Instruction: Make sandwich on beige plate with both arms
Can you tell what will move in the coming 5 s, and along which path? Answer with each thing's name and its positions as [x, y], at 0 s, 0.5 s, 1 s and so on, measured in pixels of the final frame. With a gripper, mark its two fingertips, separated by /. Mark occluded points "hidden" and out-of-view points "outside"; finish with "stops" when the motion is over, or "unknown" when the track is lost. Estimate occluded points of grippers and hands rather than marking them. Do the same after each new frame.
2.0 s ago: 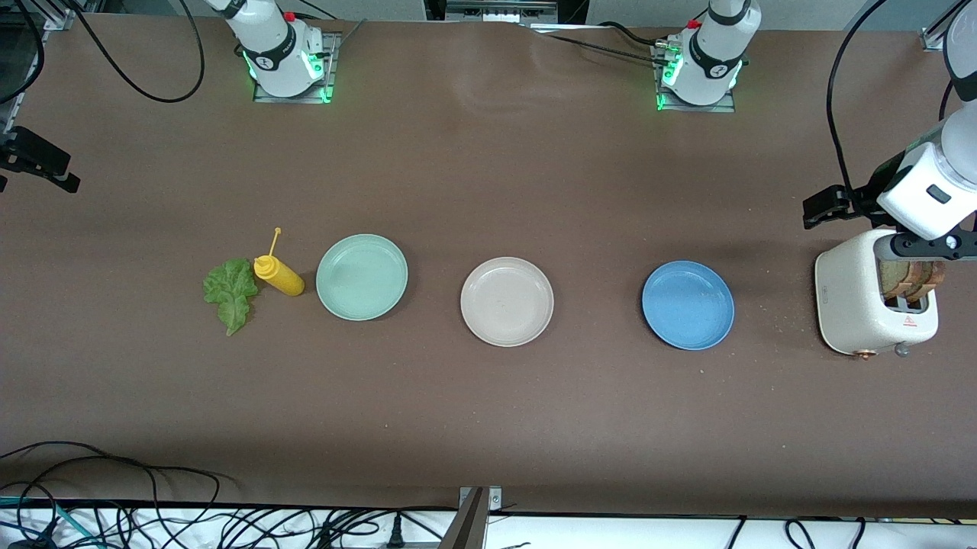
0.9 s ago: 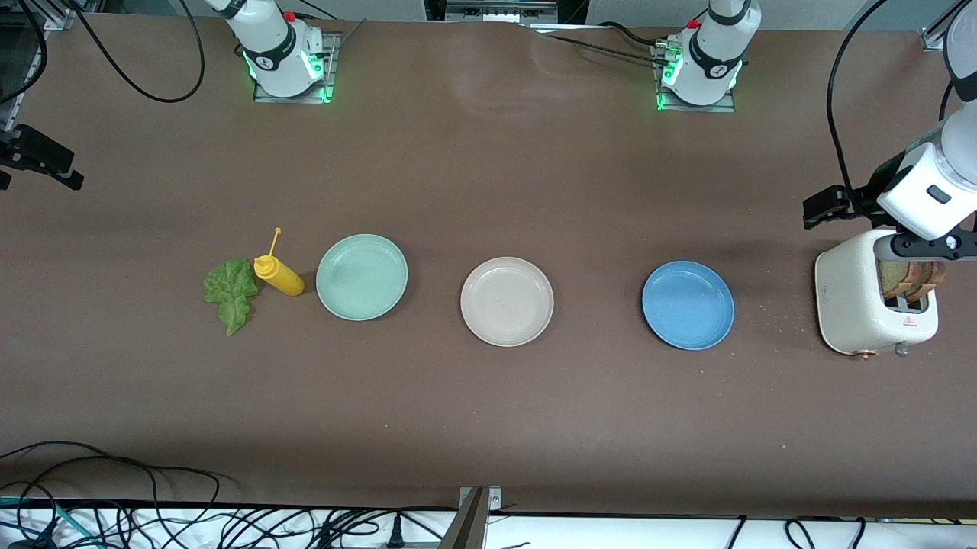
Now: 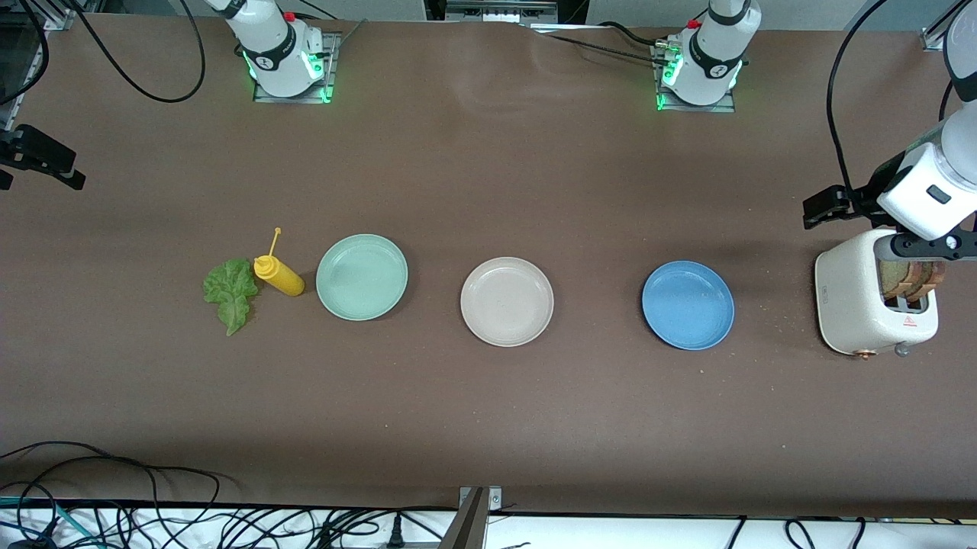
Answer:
robot's left gripper: [808, 222]/[870, 221] [809, 222]/[871, 221] [810, 224]/[872, 222] [810, 224]/[871, 223] [814, 225]/[875, 223] [823, 224]/[885, 223] stops

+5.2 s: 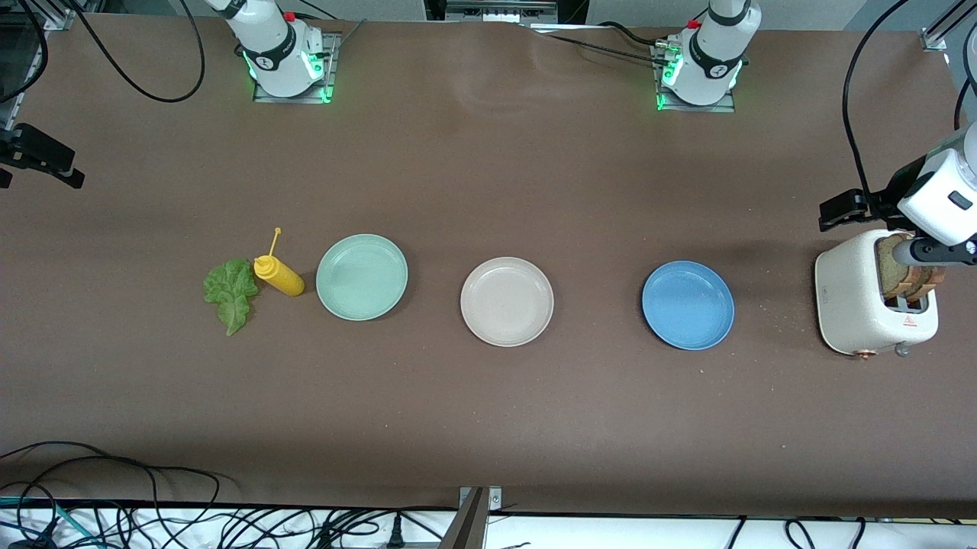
robot's left gripper: [823, 224]/[885, 224] [824, 224]/[886, 224] [824, 224]/[886, 224] [824, 224]/[886, 224] [824, 224]/[886, 224] [824, 224]/[886, 224] [823, 224]/[885, 224] [823, 224]/[885, 224] [825, 226]/[887, 225] [844, 239]/[908, 241] [871, 241]/[934, 246]

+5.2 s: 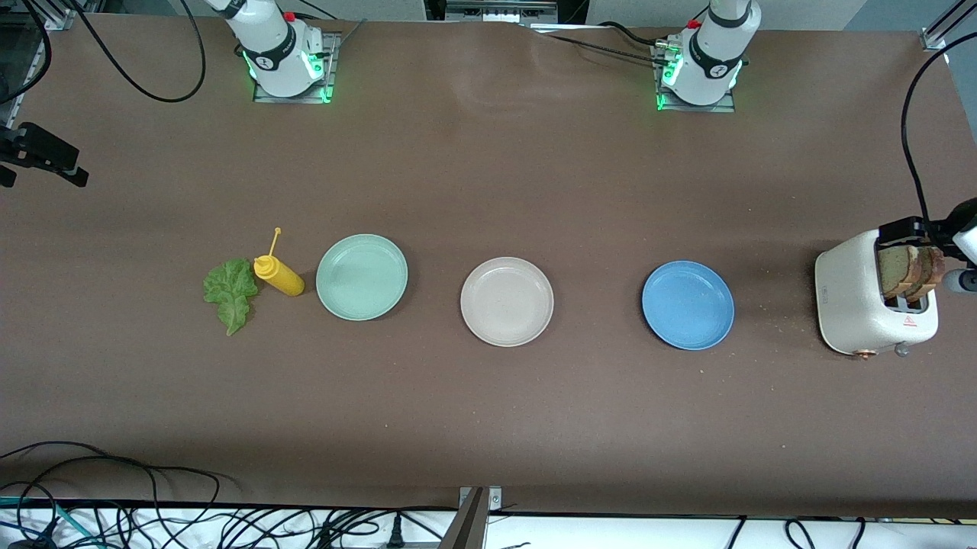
slice of bread: [896, 271] [896, 271] [896, 271] [896, 271] [896, 271] [896, 271] [897, 270] [902, 267] [918, 266] [849, 268] [739, 266]
robot's left gripper: [879, 243]/[941, 248] [895, 257]/[956, 261] [892, 273]/[950, 276] [888, 270]/[943, 271] [873, 270]/[925, 271] [869, 267]/[917, 268] [883, 262]/[899, 263] [895, 262]/[902, 263] [941, 256]/[947, 257] [865, 261]/[870, 263] [759, 263]/[762, 264]

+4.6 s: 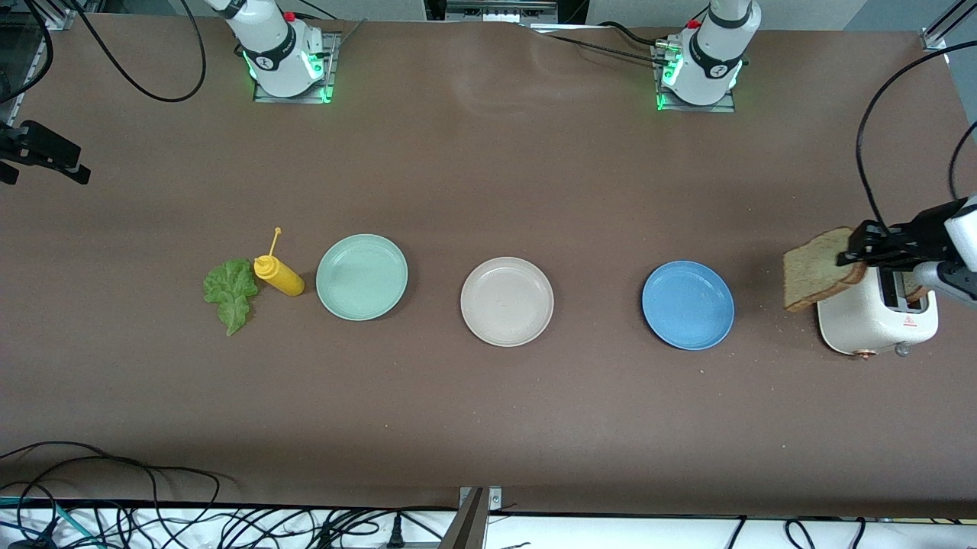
slice of bread: [823, 268] [707, 265] [600, 267] [539, 272] [518, 278] [504, 283] [511, 288] [516, 293] stops
robot's left gripper: [839, 260]/[843, 262] [720, 262]/[723, 264] [612, 261]/[615, 263] [537, 269]/[539, 271] [524, 280]/[526, 281] [513, 282]/[516, 283] [522, 285]/[531, 290] [522, 283]/[547, 297] [546, 297]/[575, 312] [610, 304]/[647, 321] [689, 304]/[733, 320]
robot's right gripper: [18, 178]/[84, 178] [17, 177]/[84, 178] [17, 177]/[84, 178] [17, 177]/[84, 177] [17, 177]/[84, 177] [17, 177]/[84, 177] [15, 179]/[82, 179] [26, 198]/[88, 201] [87, 210]/[142, 210] [95, 223]/[149, 223] [148, 263]/[193, 264]

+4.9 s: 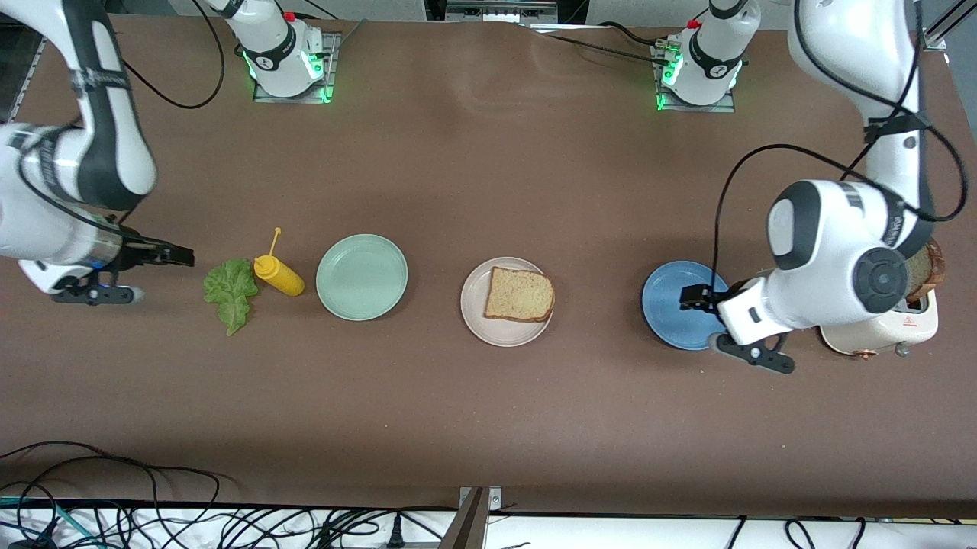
green lettuce leaf: [230, 293] [230, 293] [230, 293] [226, 291] [210, 291] [190, 288] [182, 256] [272, 253] [394, 259] [481, 277] [506, 286]
robot's left gripper: [683, 304]/[727, 320] [751, 293]/[802, 307] [825, 275]/[888, 285] [825, 234]/[888, 243] [813, 211]/[874, 221] [809, 197]/[872, 207] [819, 183]/[885, 191] [819, 172]/[885, 181] [820, 171]/[884, 179] [817, 174]/[881, 182] [812, 178]/[876, 186]
robot's right gripper: [142, 260]/[187, 261] [187, 282]/[227, 284] [210, 300]/[248, 302] [222, 306]/[235, 305] [221, 310]/[225, 310] [199, 301]/[203, 301] [189, 267]/[192, 266] [277, 269]/[281, 270] [396, 274]/[399, 276] [480, 295]/[482, 298] [499, 299]/[502, 303]

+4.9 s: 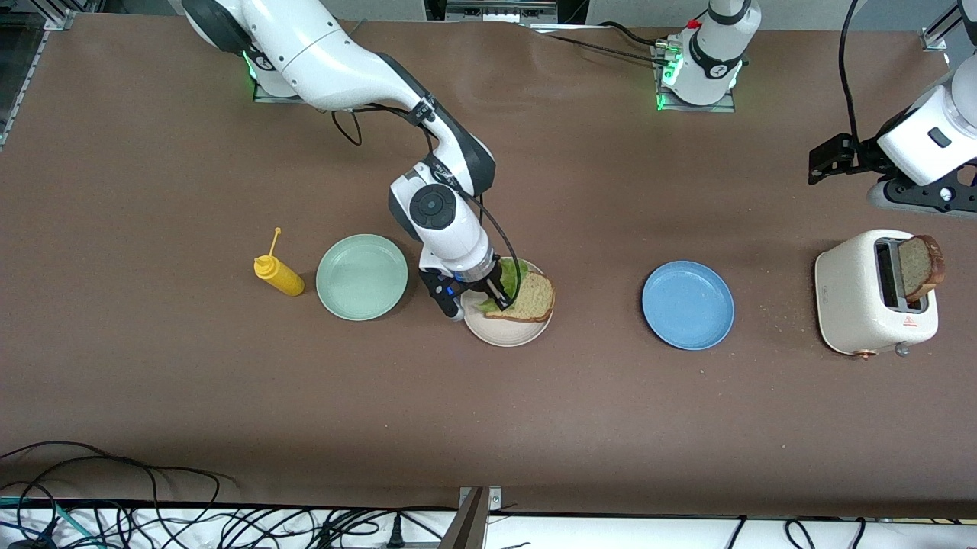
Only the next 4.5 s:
robot's right gripper: [499, 299]/[501, 303] [492, 293]/[509, 316] [452, 297]/[479, 328] [352, 295]/[391, 322] [242, 276]/[294, 286] [188, 256]/[241, 256] [174, 248]/[219, 240] [181, 255]/[217, 238] [191, 266]/[217, 239] [226, 281]/[241, 245]

